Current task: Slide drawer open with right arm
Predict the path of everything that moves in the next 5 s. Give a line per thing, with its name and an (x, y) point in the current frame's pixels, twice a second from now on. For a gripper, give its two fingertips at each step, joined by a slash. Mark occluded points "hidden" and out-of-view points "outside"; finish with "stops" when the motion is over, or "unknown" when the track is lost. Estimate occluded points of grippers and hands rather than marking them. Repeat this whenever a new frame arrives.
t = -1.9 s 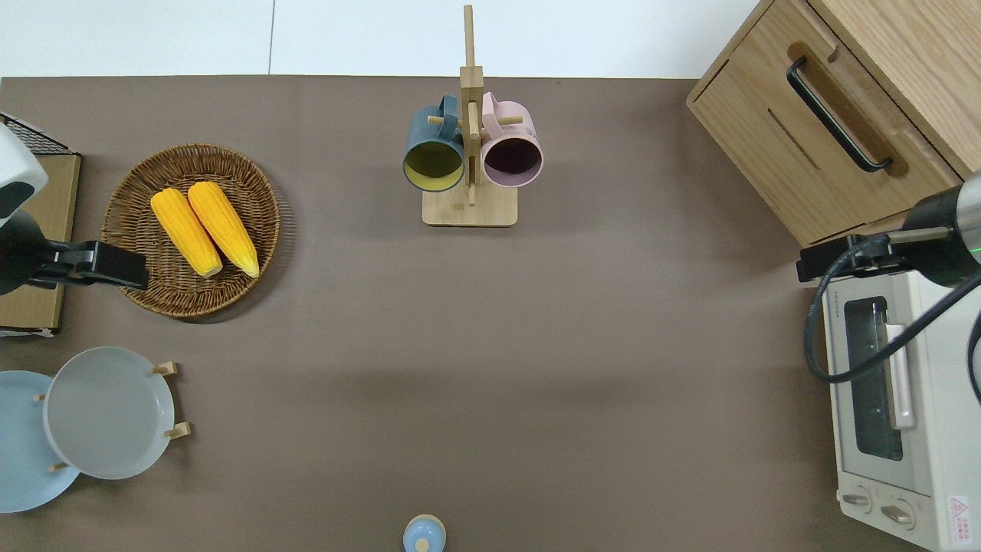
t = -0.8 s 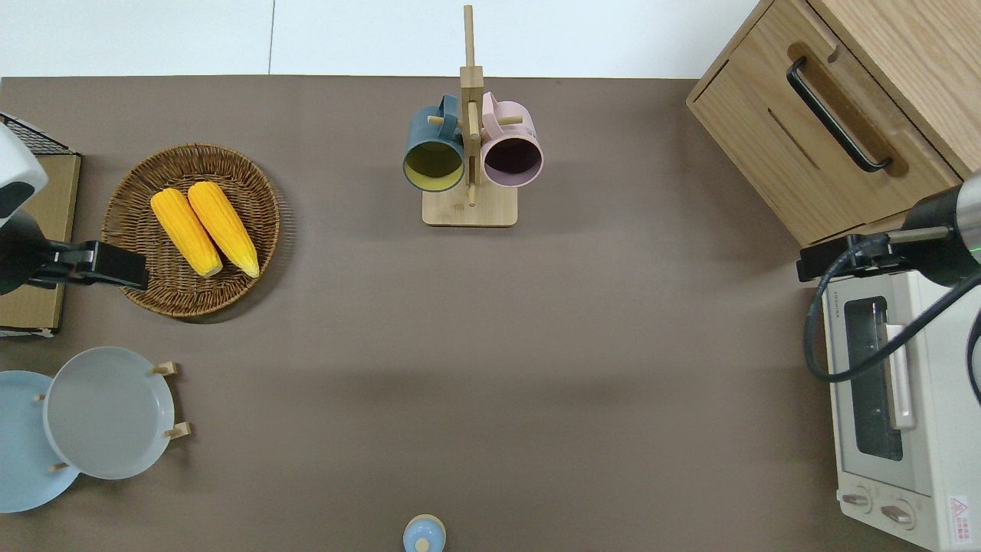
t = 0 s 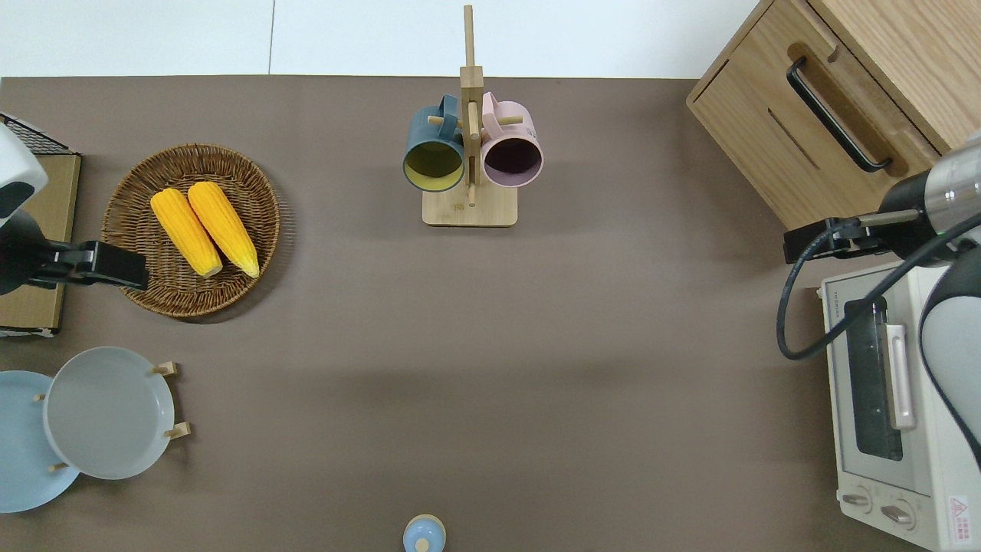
robot's right gripper: (877, 245)/(794, 253) (888, 240)/(803, 250) (889, 236)/(797, 253) (857, 236)/(757, 261) (831, 219)/(744, 250) (823, 199)/(751, 230) (801, 175)/(744, 208) (801, 151)/(754, 183) (819, 124)/(775, 158) (839, 104)/(796, 139) (849, 96)/(808, 132)

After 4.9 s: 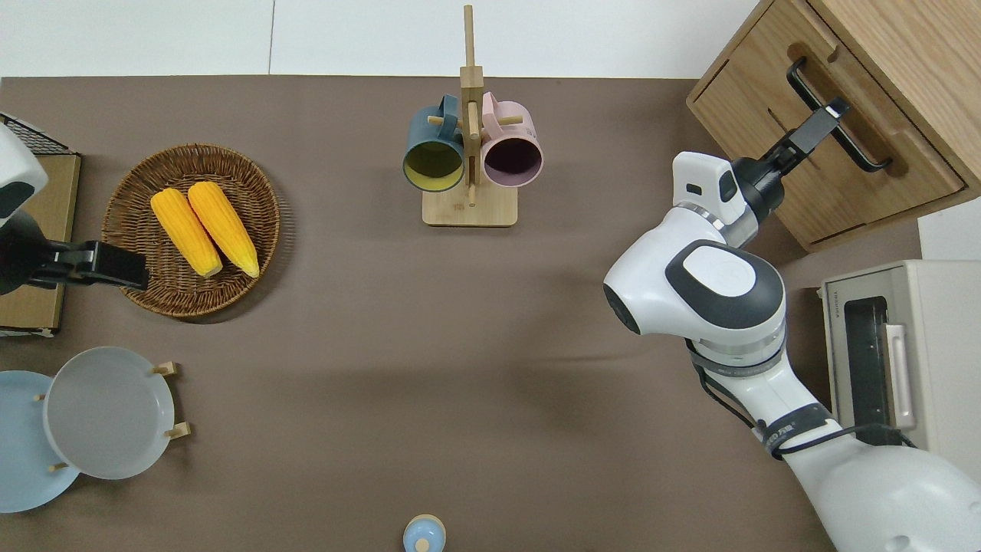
wooden drawer with black handle: (929, 57) (929, 57) (929, 57) (924, 58) (895, 78) (861, 102) (824, 129) (799, 145) (781, 154) (771, 159) (771, 162)
small green packet: hidden hidden hidden hidden hidden (820, 154) (785, 179) (759, 196) (741, 207) (732, 212) (732, 216)
robot's right gripper: (848, 97)/(807, 133) (855, 93)/(816, 128) (851, 95)/(839, 105) (844, 98)/(835, 105) (814, 119)/(806, 126) (777, 148)/(769, 154) (734, 179)/(728, 185) (710, 196)/(704, 201) (687, 205)/(681, 210) (676, 212)/(671, 217) (675, 211)/(669, 217)

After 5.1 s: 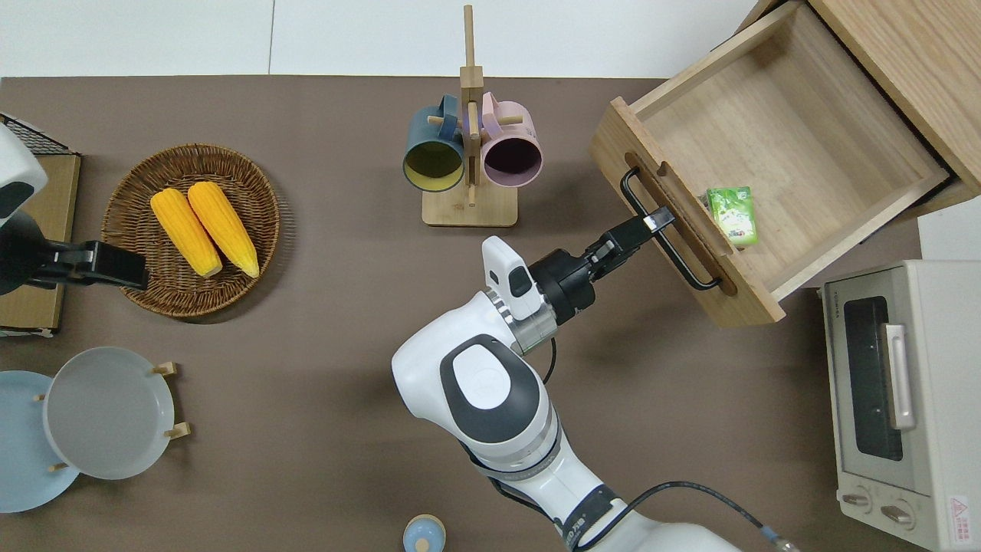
robot's right gripper: (672, 210)/(664, 218) (665, 207)/(640, 227) (660, 215)/(632, 235) (645, 233)/(599, 253) (667, 263)/(594, 280) (754, 294)/(656, 302) (845, 294)/(745, 291) (908, 284)/(817, 283) (929, 286)/(842, 285) (917, 283)/(833, 282) (918, 282)/(833, 281)

